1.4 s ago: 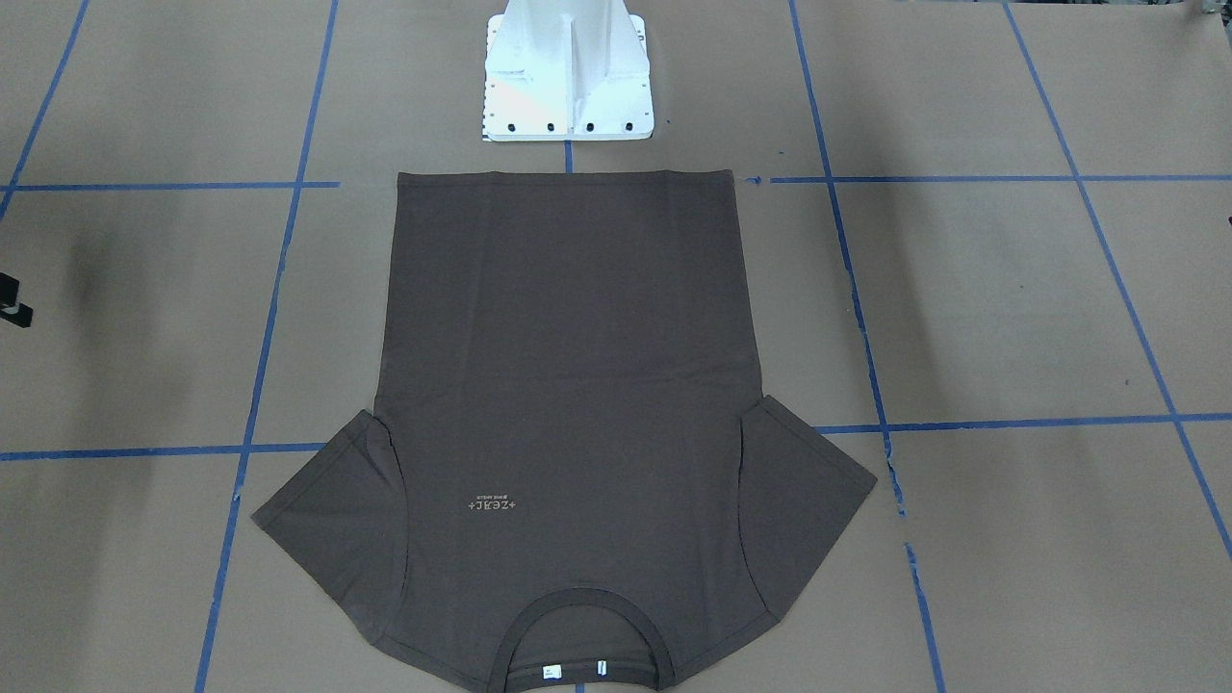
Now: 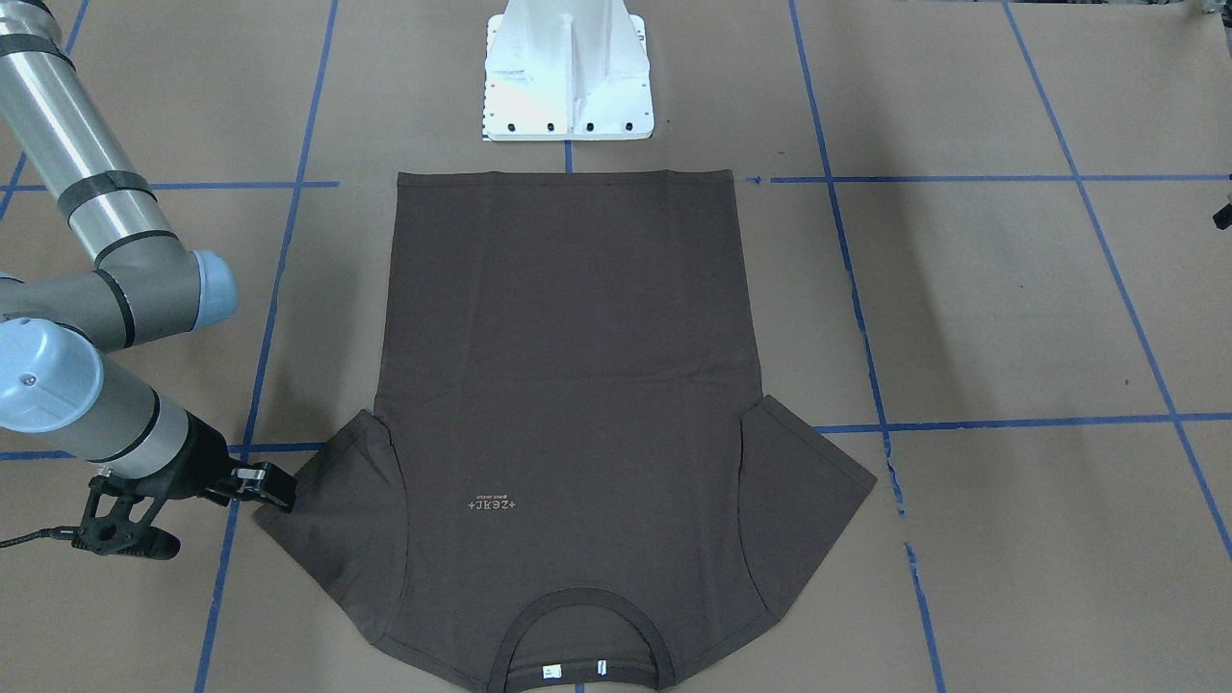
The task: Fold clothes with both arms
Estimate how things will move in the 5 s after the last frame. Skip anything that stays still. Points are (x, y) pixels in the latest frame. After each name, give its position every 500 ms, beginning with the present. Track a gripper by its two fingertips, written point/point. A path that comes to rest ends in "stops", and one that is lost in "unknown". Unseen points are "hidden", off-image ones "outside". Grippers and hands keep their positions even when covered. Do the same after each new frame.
robot's left gripper: outside/(1217, 227) outside/(1216, 226) outside/(1216, 225) outside/(1216, 225) outside/(1214, 226) outside/(1209, 224) (1207, 283)/(1145, 256) (1018, 401)/(954, 392) (927, 448)/(867, 453) (885, 464)/(834, 472) (875, 478)/(833, 485)
robot's right gripper: (292, 506)/(232, 500) (289, 517)/(235, 510) (285, 522)/(243, 516) (277, 519)/(276, 519) (364, 516)/(362, 516) (476, 518)/(474, 518) (531, 511)/(486, 508) (454, 477)/(380, 474) (392, 476)/(319, 472) stops

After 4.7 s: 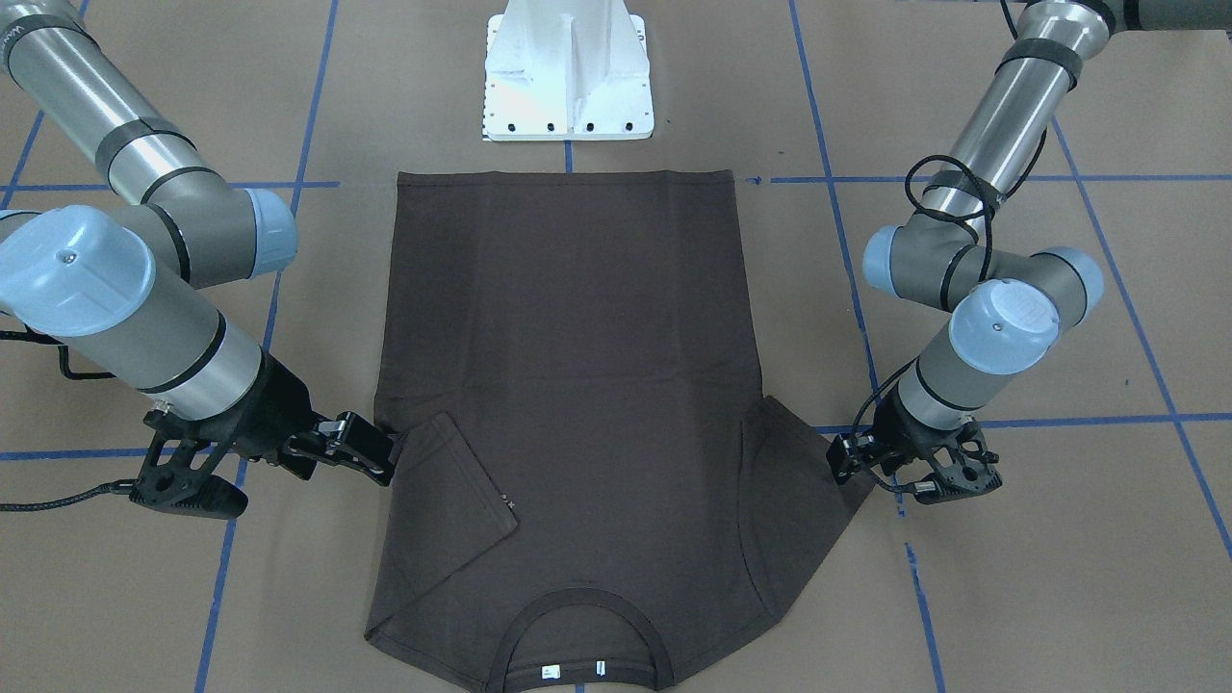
robot's left gripper: (882, 472)/(836, 479) (857, 484)/(836, 487) (817, 488)/(815, 488) (730, 496)/(728, 497) (694, 478)/(662, 484) (673, 345)/(620, 342) (665, 306)/(614, 302) stops
robot's right gripper: (388, 478)/(316, 473) (388, 478)/(315, 473) (380, 480)/(308, 474) (373, 481)/(302, 474) (382, 443)/(315, 439) (414, 323)/(358, 316) (406, 221)/(363, 205) (414, 197)/(372, 175) (428, 185)/(389, 163) (429, 185)/(402, 169) (425, 193)/(399, 177)

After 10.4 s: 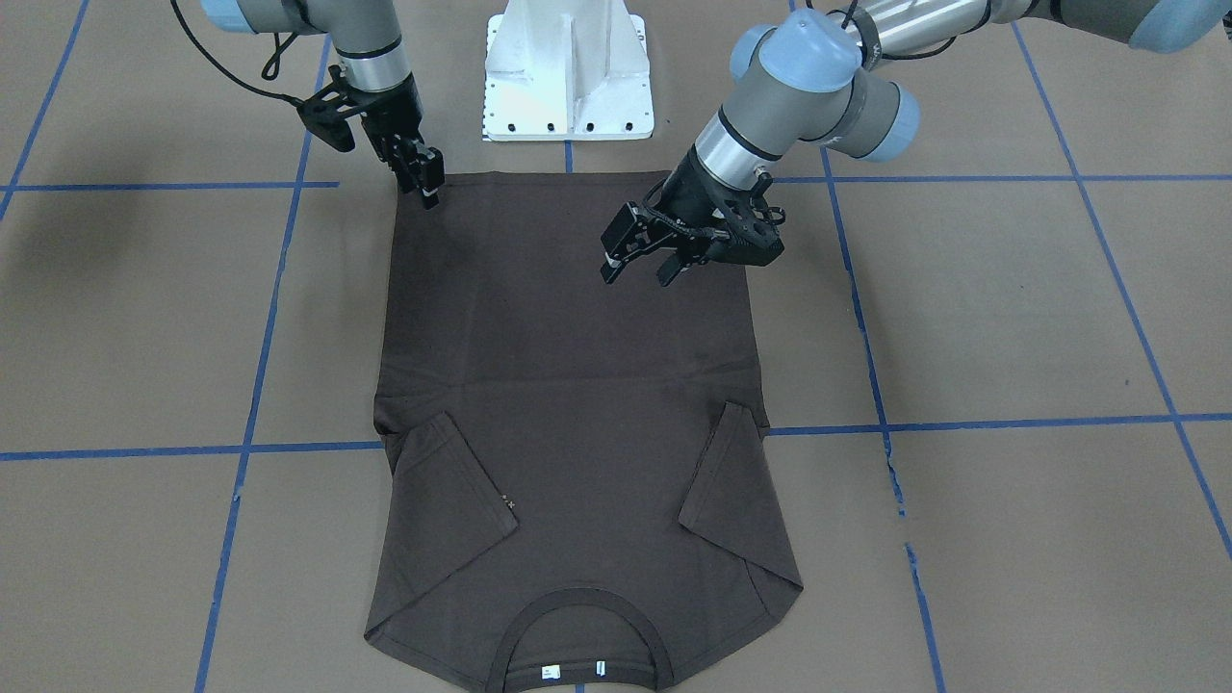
robot's left gripper: (656, 283)/(604, 280) (652, 276)/(601, 272) (657, 274)/(606, 271) (660, 274)/(609, 271) (659, 273)/(608, 270) (659, 272)/(608, 270) (658, 272)/(608, 269) (656, 268)/(605, 264) (670, 248)/(623, 248) (717, 185)/(677, 193) (743, 183)/(708, 194)
robot's right gripper: (419, 206)/(397, 192) (436, 188)/(404, 169) (434, 189)/(403, 172) (428, 200)/(399, 184) (419, 200)/(400, 189) (415, 198)/(385, 181) (419, 195)/(391, 178) (410, 188)/(403, 184) (413, 171)/(412, 171) stops

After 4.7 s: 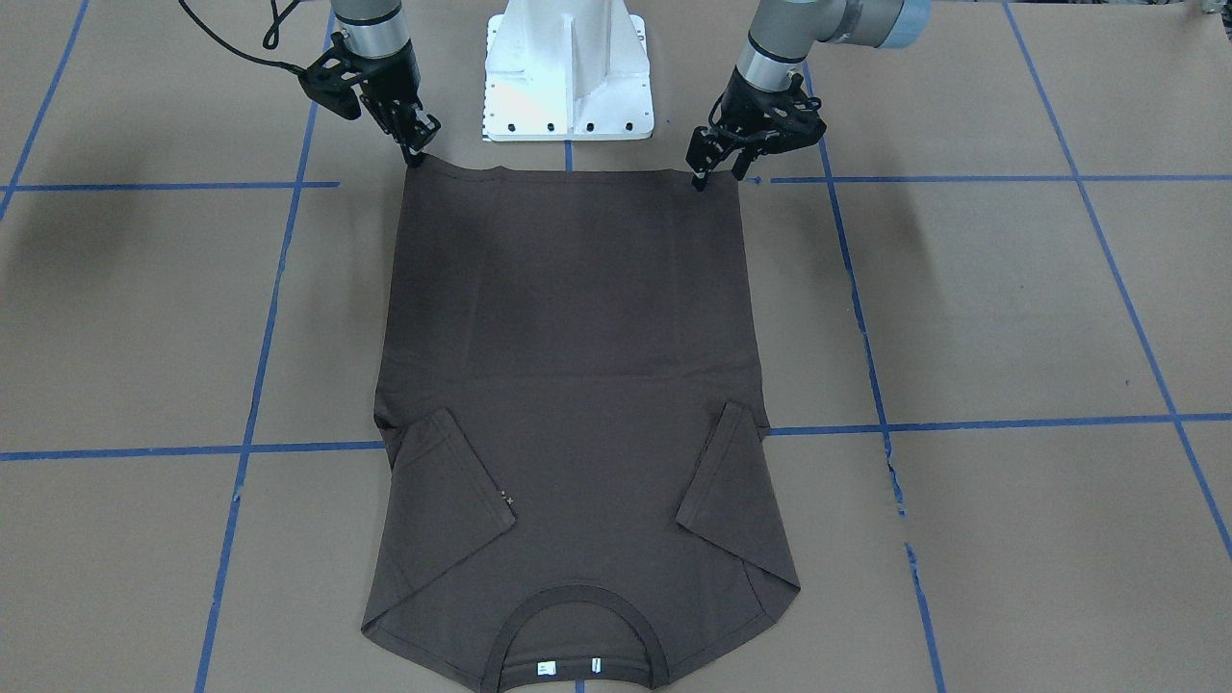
dark brown T-shirt: (576, 431) (576, 431) (576, 431) (576, 431) (576, 410) (577, 387) (580, 389) (584, 418) (588, 446) (590, 460) (592, 468)
robot's left gripper: (733, 182)/(695, 192) (745, 183)/(711, 194) (741, 177)/(708, 187) (736, 175)/(708, 184) (719, 173)/(718, 173) (700, 122)/(699, 122) (697, 111)/(696, 111) (739, 228)/(739, 228) (783, 391)/(782, 391) (815, 479)/(814, 480) (822, 495)/(809, 500)
robot's right gripper: (416, 166)/(415, 165) (415, 167)/(414, 166) (415, 168)/(413, 167) (415, 167)/(414, 166) (414, 167)/(413, 167) (414, 144)/(413, 143) (407, 155)/(405, 155) (388, 294)/(387, 293) (382, 430)/(381, 429) (384, 516)/(382, 515) (394, 543)/(384, 535)

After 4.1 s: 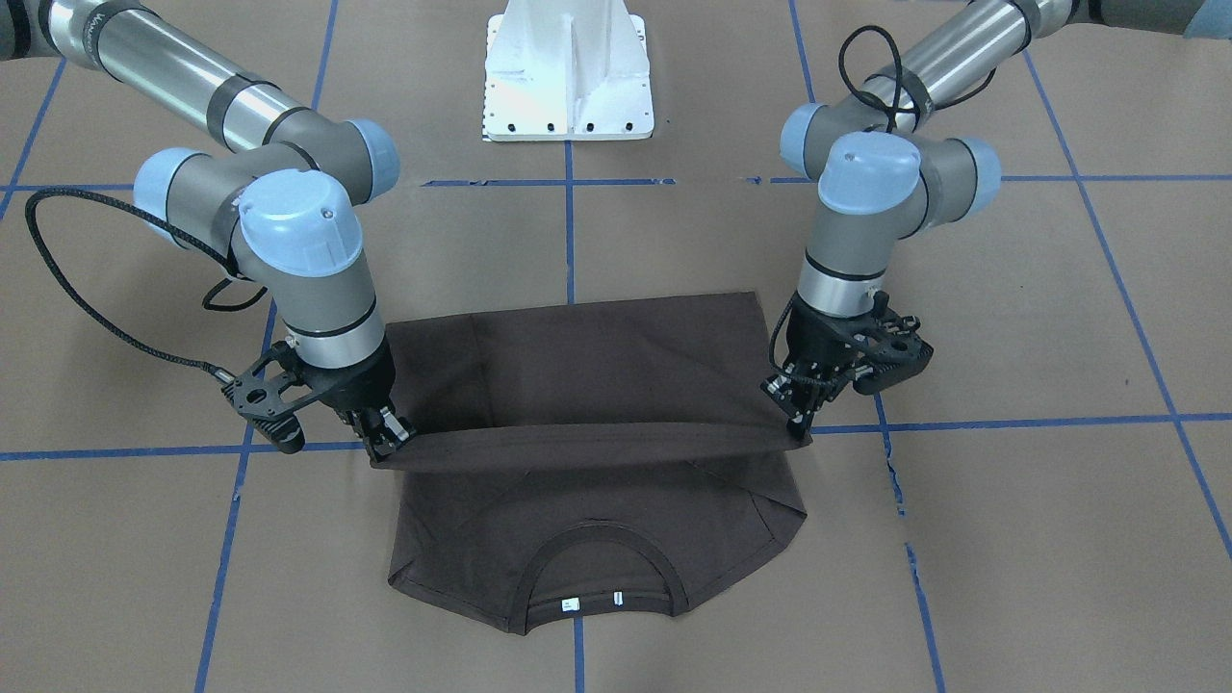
dark brown T-shirt: (589, 454) (591, 462) (593, 470) (593, 472) (593, 472) (593, 472) (593, 472) (593, 472) (543, 364) (493, 254) (493, 254)
robot's left gripper: (795, 431)/(794, 431) (821, 488)/(818, 489) (819, 496)/(804, 502) (824, 498)/(806, 504) (839, 499)/(821, 506) (842, 499)/(823, 506) (849, 498)/(830, 505) (851, 497)/(832, 504) (825, 484)/(806, 492) (736, 416)/(717, 421) (702, 330)/(684, 334)
robot's right gripper: (383, 455)/(381, 453) (382, 530)/(380, 529) (402, 549)/(383, 533) (417, 501)/(386, 476) (407, 372)/(380, 349) (418, 342)/(392, 321) (414, 348)/(398, 334) (410, 346)/(406, 343) (419, 222)/(418, 222) (436, 58)/(428, 55) (433, 100)/(390, 82)

